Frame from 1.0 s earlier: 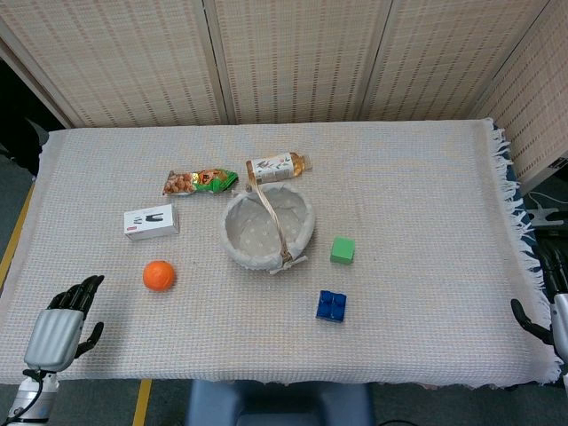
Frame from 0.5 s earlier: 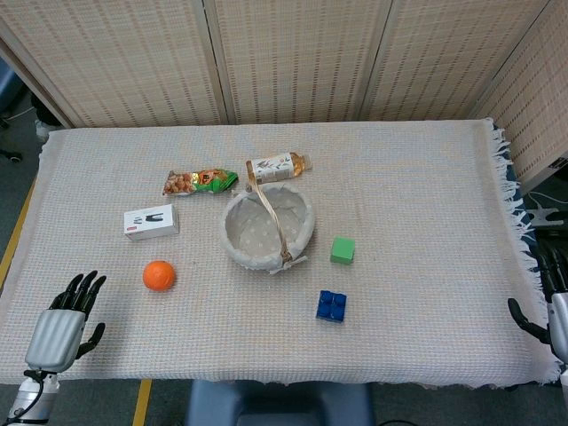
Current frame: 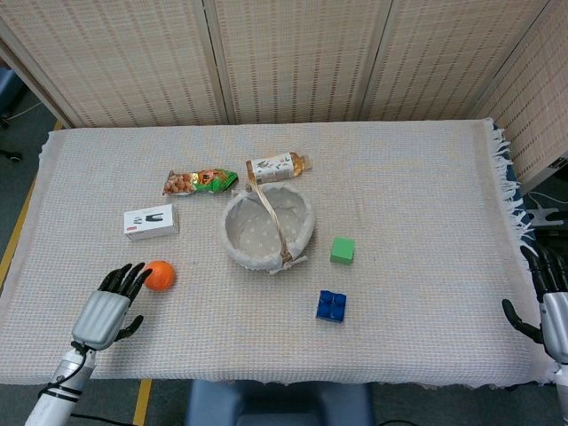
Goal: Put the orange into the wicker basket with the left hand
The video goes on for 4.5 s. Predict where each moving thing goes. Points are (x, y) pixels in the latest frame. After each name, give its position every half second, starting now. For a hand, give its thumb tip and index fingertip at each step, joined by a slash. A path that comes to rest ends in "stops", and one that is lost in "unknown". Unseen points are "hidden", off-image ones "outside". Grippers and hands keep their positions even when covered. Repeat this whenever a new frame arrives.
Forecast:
orange: (159, 275) (160, 275) (160, 276) (159, 272) (154, 246) (200, 222) (223, 217) (229, 223) (253, 226) (281, 217)
left robot hand: (141, 317)/(151, 270) (167, 301)/(178, 257) (167, 294)/(178, 252) (168, 287)/(176, 254) (165, 259)/(171, 227) (211, 237)/(216, 202) (235, 230)/(235, 196) (242, 233)/(227, 190) (237, 231)/(228, 184) (184, 228)/(186, 183)
right robot hand: (505, 301)/(522, 248) (503, 301)/(519, 248) (502, 301)/(517, 248) (500, 301)/(514, 248) (498, 303)/(510, 249) (497, 304)/(508, 250) (495, 304)/(506, 250) stops

